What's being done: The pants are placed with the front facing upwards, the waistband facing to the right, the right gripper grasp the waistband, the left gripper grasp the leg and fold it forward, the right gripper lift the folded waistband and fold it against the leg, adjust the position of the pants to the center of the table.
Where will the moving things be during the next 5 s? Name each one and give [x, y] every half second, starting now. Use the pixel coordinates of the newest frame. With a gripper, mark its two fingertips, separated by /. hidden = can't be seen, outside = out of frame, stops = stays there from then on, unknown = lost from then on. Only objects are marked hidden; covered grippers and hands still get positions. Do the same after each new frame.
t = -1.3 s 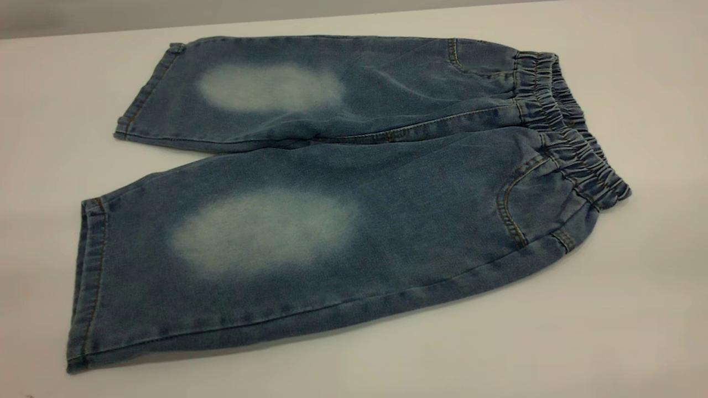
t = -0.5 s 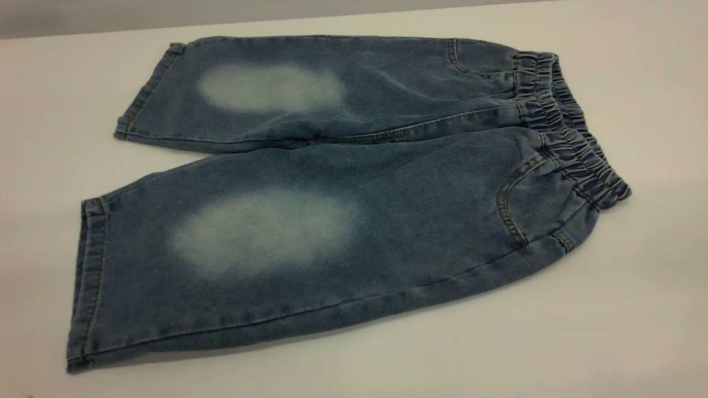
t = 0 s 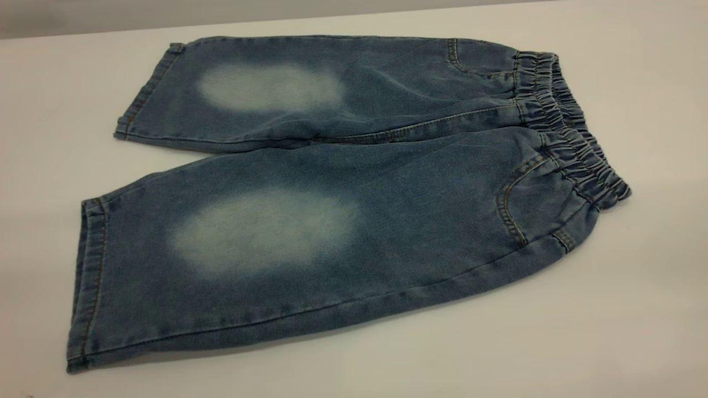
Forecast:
robot's left gripper: outside outside outside outside outside [30, 41]/[52, 45] [88, 31]/[109, 40] stops
robot's right gripper: outside outside outside outside outside [653, 174]/[705, 179] [607, 151]/[652, 160] [630, 140]/[668, 159] [609, 167]/[643, 187] [610, 187]/[645, 206] [594, 177]/[626, 197]

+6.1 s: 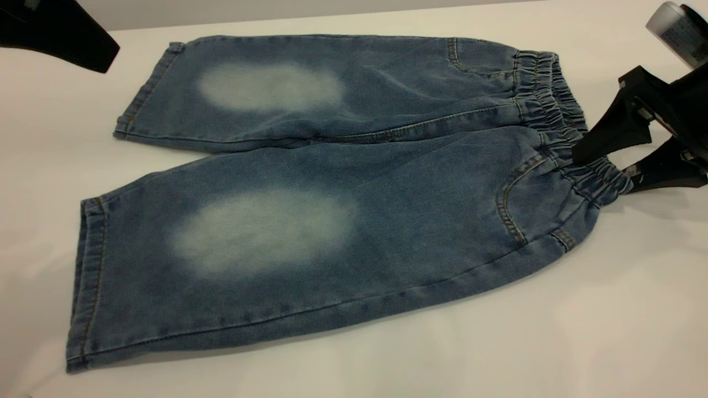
robot's left gripper: [90, 44]/[110, 52] [91, 57]/[110, 66] [89, 102]/[108, 112] [121, 171]/[137, 184] [99, 286]/[107, 318] [103, 308]/[108, 352] [104, 316]/[107, 359] [104, 316]/[107, 359] [104, 318]/[109, 357] [103, 337]/[108, 376] [110, 339]/[111, 347]
robot's right gripper: [575, 165]/[602, 185] [575, 169]/[599, 188] [579, 170]/[599, 186] [588, 173]/[590, 175] [586, 170]/[588, 172] stops

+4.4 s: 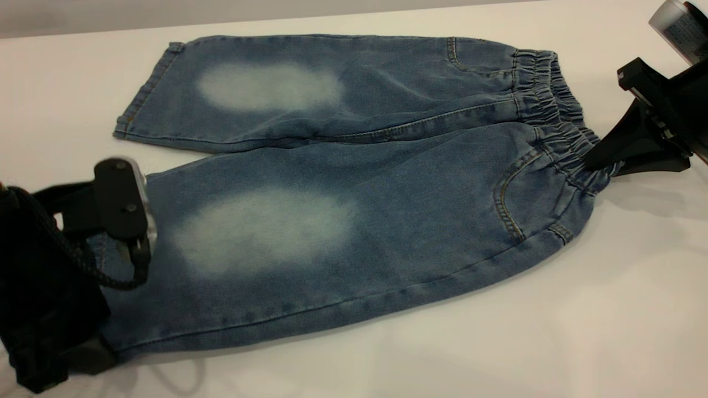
blue denim pants: [334, 185] [335, 183] [336, 181] [341, 182] [352, 185] [356, 176] [332, 116] [337, 93] [353, 93] [367, 98] [373, 99]
robot's left gripper: [104, 325]/[111, 363] [107, 336]/[110, 357] [117, 308]/[118, 313] [103, 263]/[104, 268] [71, 264]/[72, 270] [25, 162]/[27, 168] outside/[4, 17] outside outside outside outside
robot's right gripper: [585, 169]/[587, 171] [583, 168]/[586, 171] [575, 163]/[577, 166] [586, 194]/[588, 197] [616, 214]/[619, 217] [619, 199]/[622, 202] [608, 154]/[610, 158] [606, 94]/[609, 98] [623, 108]/[626, 112] [621, 105]/[624, 108] [625, 106]/[631, 112]

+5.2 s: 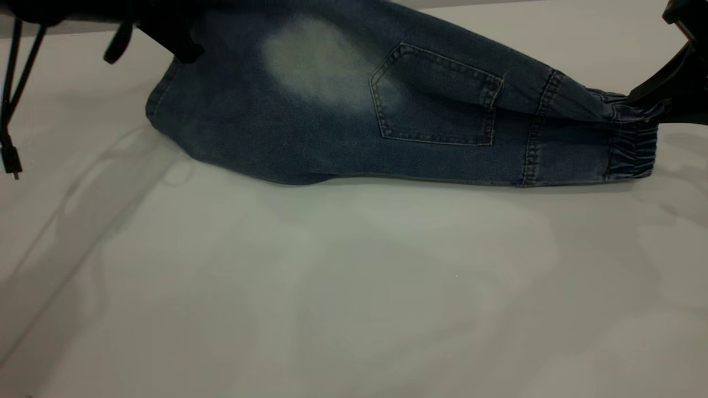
blue denim pants: [376, 102] [386, 107] [393, 110] [393, 111] [393, 112] [393, 112] [394, 111] [394, 110] [394, 109] [391, 108] [375, 100]
robot's left gripper: outside outside outside/[210, 1] [176, 7]/[200, 30] [236, 24]/[257, 48] [256, 2]/[278, 27] [256, 5]/[277, 28] [256, 5]/[277, 28] [256, 5]/[277, 28] [258, 32]/[278, 54] [264, 76]/[284, 95]
robot's right gripper: [624, 105]/[631, 113] [617, 87]/[635, 106] [607, 78]/[633, 106] [598, 114]/[630, 147] [590, 156]/[621, 189] [570, 163]/[595, 196] [579, 168]/[607, 196] [578, 153]/[605, 181] [575, 149]/[601, 173] [585, 151]/[593, 159] [553, 85]/[556, 90]

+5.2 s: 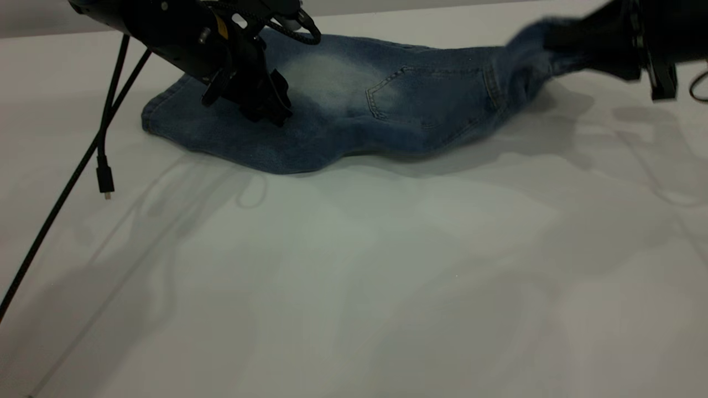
blue denim pants: [371, 97] [381, 80] [400, 97] [403, 102] [406, 106] [386, 117] [371, 121] [364, 122] [352, 125] [341, 129] [341, 129]
robot's left gripper: [265, 82]/[285, 102] [292, 100]/[311, 119] [355, 124]/[373, 145] [379, 130]/[398, 152] [375, 58]/[394, 83] outside outside outside outside stops
robot's right gripper: [542, 48]/[544, 54] outside outside outside outside outside outside/[377, 1] [336, 36]/[341, 39] [319, 49]/[330, 56] [303, 17]/[335, 41] [285, 36]/[321, 54]

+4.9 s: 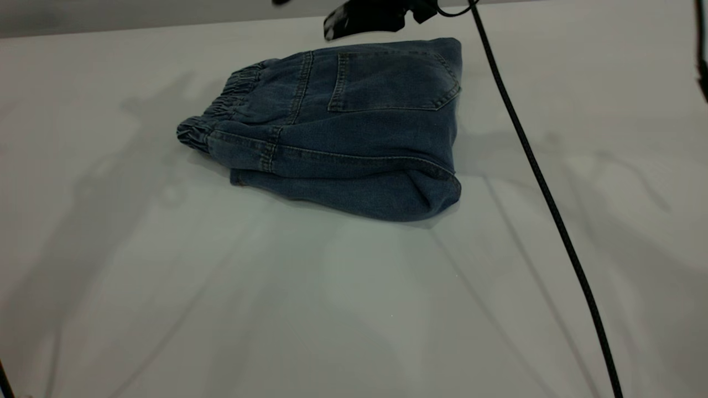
blue denim pants: [341, 129] [341, 129] [341, 129] [343, 132] [356, 139] [370, 158] [363, 176] [361, 178] stops
robot's right gripper: [282, 9]/[317, 33] [344, 91]/[381, 95] [318, 58]/[357, 70] [333, 126]/[369, 140] [356, 149]/[393, 155] [374, 181]/[412, 178] [358, 215]/[393, 200] [348, 130]/[384, 113] outside outside outside

